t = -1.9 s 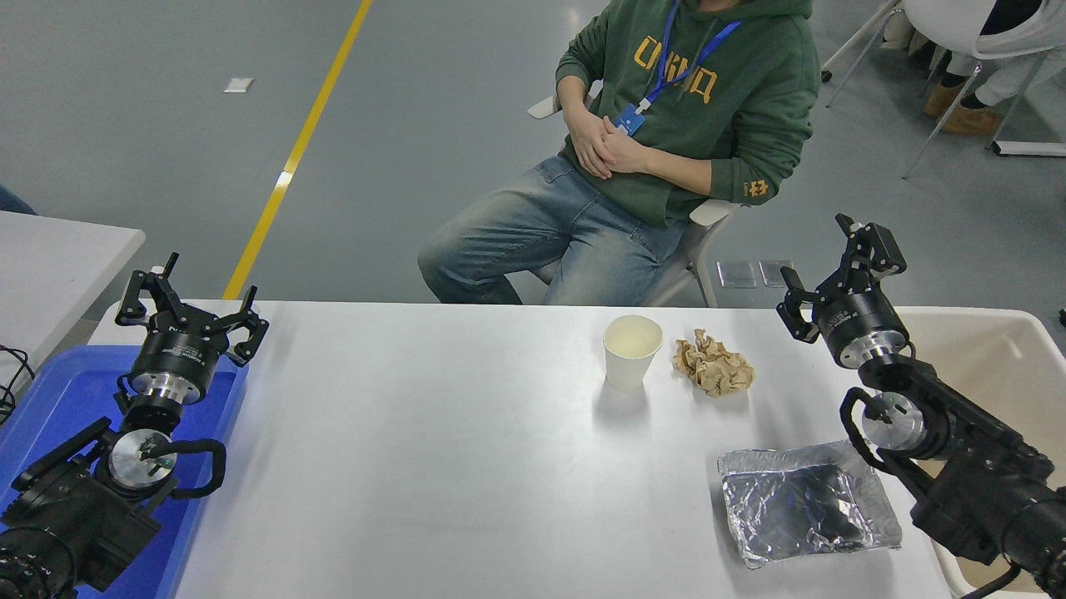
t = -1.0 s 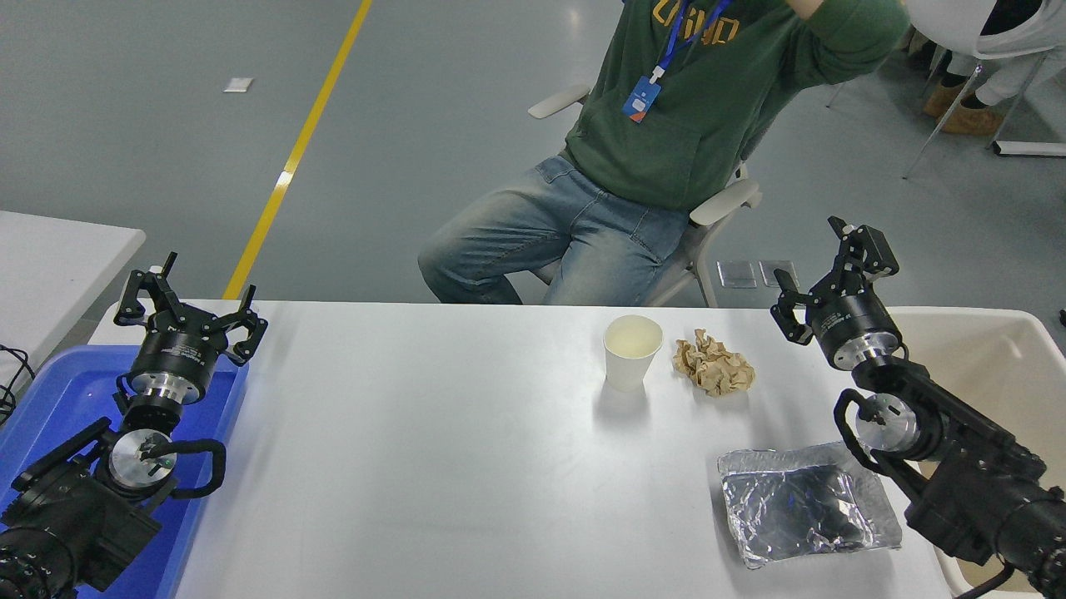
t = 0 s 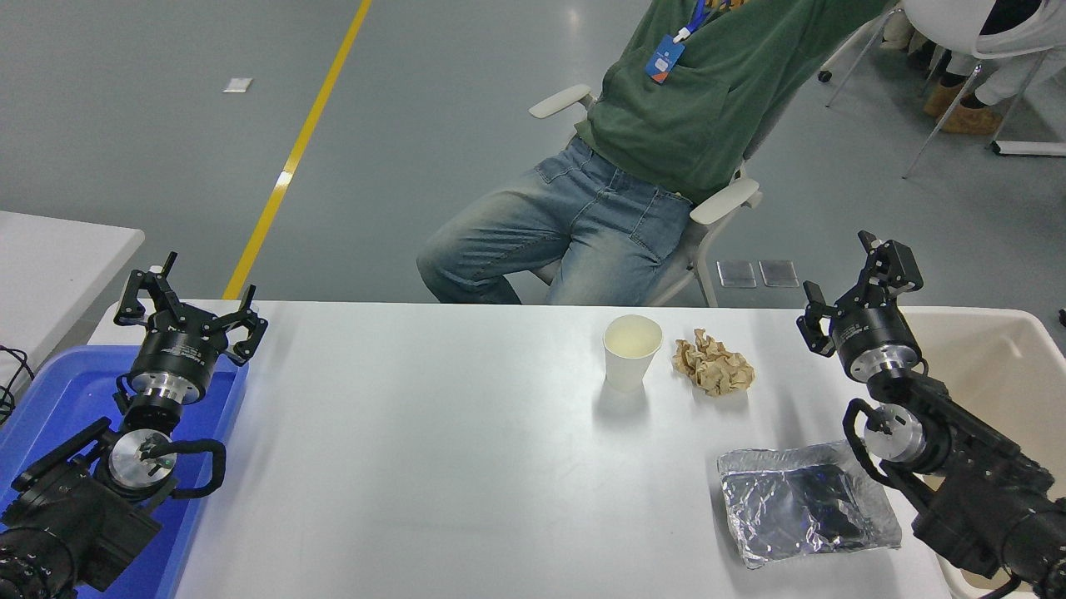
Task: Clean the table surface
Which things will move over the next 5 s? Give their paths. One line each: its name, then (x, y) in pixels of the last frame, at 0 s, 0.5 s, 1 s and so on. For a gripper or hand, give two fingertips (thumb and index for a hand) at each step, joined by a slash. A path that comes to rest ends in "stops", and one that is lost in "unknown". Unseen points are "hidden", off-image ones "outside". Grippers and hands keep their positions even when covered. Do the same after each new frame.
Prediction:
robot's right gripper: (868, 227)/(816, 272) (865, 233)/(816, 279) (837, 231)/(800, 286) (742, 245)/(743, 300) (668, 279)/(706, 321) (626, 306)/(682, 328) (608, 319)/(667, 328) (620, 327)/(679, 329) (641, 338)/(676, 340) (653, 343)/(654, 343) (643, 335)/(643, 335)

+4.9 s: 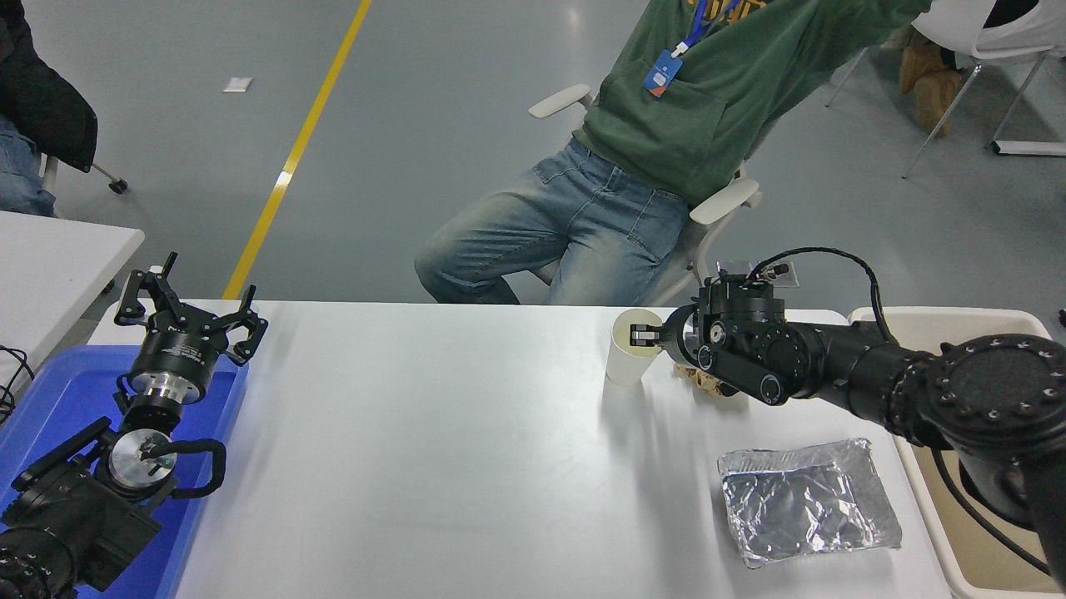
white paper cup: (635, 344) (623, 331) (625, 314) (678, 281) (730, 255) (817, 240) (904, 254) (977, 295) (1022, 356) (1031, 401) (1026, 421)
robot's right gripper: (648, 335)/(648, 335) (623, 324)/(623, 324) (639, 299)/(639, 299) (693, 270)/(693, 270) (741, 241)/(741, 241) (836, 226)/(836, 226) (937, 234)/(937, 234) (1013, 292)/(1013, 292) (1064, 346)/(1064, 346) outside (1062, 412)/outside

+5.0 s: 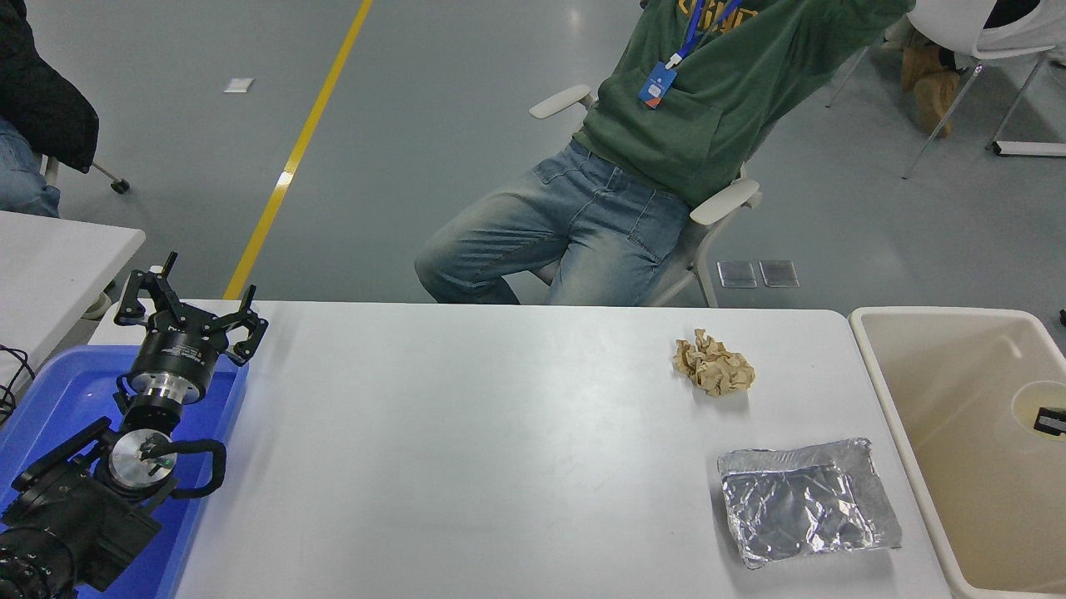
white paper cup: (1028, 419) (964, 500) (938, 530) stops
robot's right gripper: (1064, 413)/(1064, 413) (1026, 404)/outside (1025, 404)/outside (1025, 403)/outside (1026, 367)/outside (1051, 325)/outside outside (1006, 198)/(992, 262) (899, 147)/(853, 211) (807, 171)/(757, 230) (790, 207)/(743, 261)

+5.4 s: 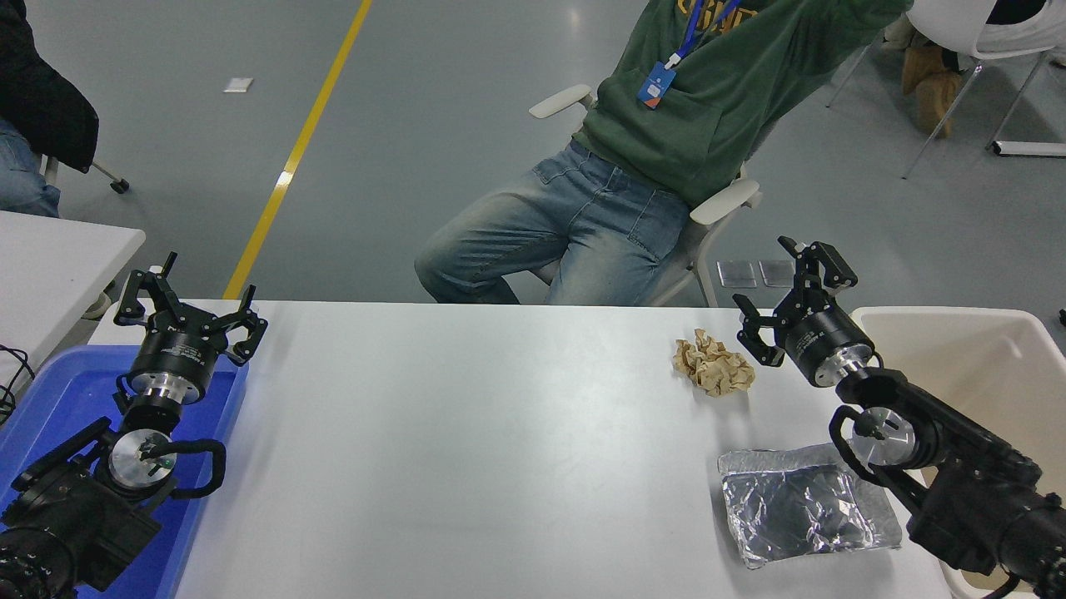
left hand: outside outside (442, 13)/(422, 17) (539, 214)/(531, 226) (521, 258)/(515, 273) (468, 271)/(462, 285) (440, 277)/(434, 291) (434, 279)/(428, 295) (422, 285)/(416, 300) (413, 285)/(405, 301) (434, 285)/(426, 300)
right hand: outside outside (541, 255)/(536, 280) (539, 274)/(534, 294) (516, 268)/(513, 285) (466, 267)/(464, 284) (436, 266)/(434, 285) (427, 269)/(426, 287) (406, 275)/(404, 297) (401, 273)/(401, 298) (420, 284)/(418, 301)
robot's right gripper: (785, 235)/(742, 286) (780, 245)/(740, 297) (777, 247)/(739, 299) (775, 226)/(736, 280) (772, 233)/(743, 294) (779, 303)/(780, 370) (794, 385)/(816, 453) (831, 487)/(866, 563) (802, 486)/(826, 562) (800, 503)/(812, 548) (809, 532)/(809, 532)

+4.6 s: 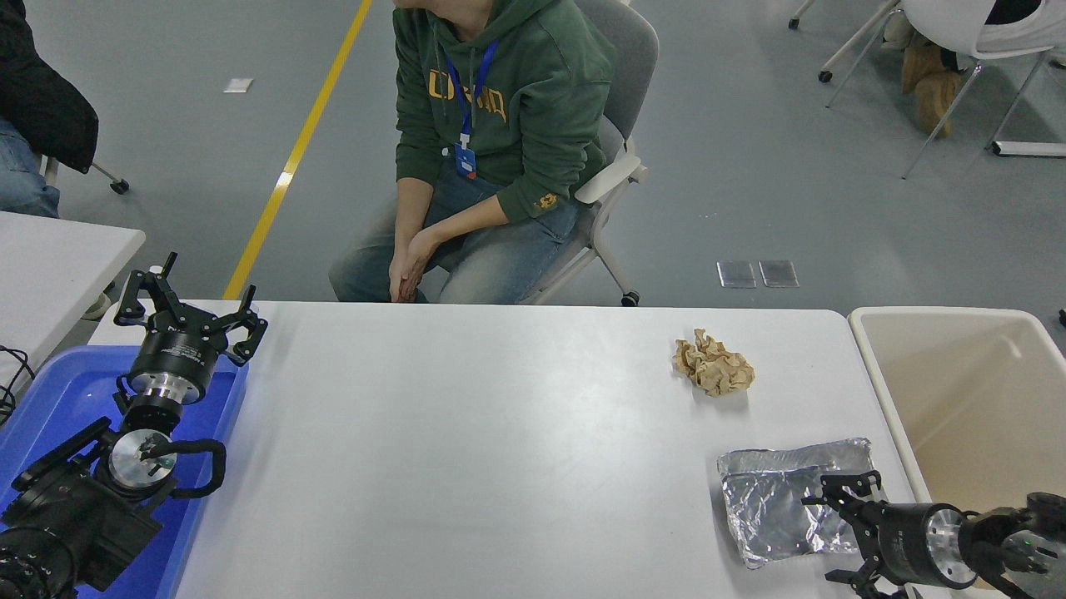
silver foil bag: (808, 503) (801, 493) (813, 488) (853, 471) (903, 434) (964, 374) (1014, 344) (1051, 351) (1058, 387) (1041, 406) (1023, 407)
left hand: (411, 285)/(403, 301) (438, 285)/(429, 300) (438, 286)/(430, 301) (439, 286)/(432, 301) (440, 286)/(433, 301) (439, 286)/(432, 301) (438, 286)/(431, 301) (433, 278)/(418, 293) (444, 200)/(430, 211) (439, 172)/(425, 180) (435, 168)/(422, 176)
right hand: (401, 273)/(401, 298) (423, 286)/(421, 301) (423, 286)/(420, 301) (427, 286)/(424, 301) (428, 286)/(426, 301) (428, 286)/(425, 301) (427, 286)/(425, 301) (417, 286)/(415, 301) (419, 281)/(416, 296) (424, 278)/(422, 293) (427, 275)/(424, 292)
robot's right gripper: (801, 507)/(811, 546) (811, 532)/(811, 532) (827, 526)/(827, 526) (866, 524)/(866, 524) (913, 482)/(913, 482) (973, 417)/(973, 417) (1054, 388)/(1054, 388) outside outside outside (1055, 446)/(1055, 446)

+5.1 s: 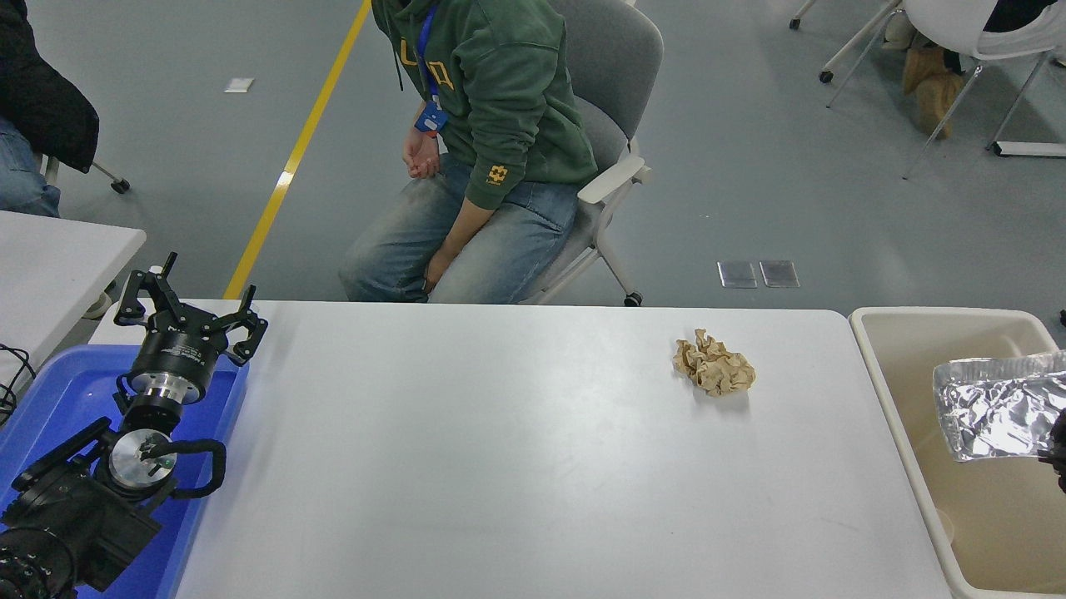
robot's right gripper: (1050, 446)/(1050, 446) (1052, 413)/(1064, 483) (1051, 413)/(1060, 482) outside outside (1032, 255)/(1016, 319) (914, 203)/(883, 260) (834, 207)/(790, 257) (841, 225)/(796, 273) (858, 230)/(812, 277) (798, 233)/(763, 286)

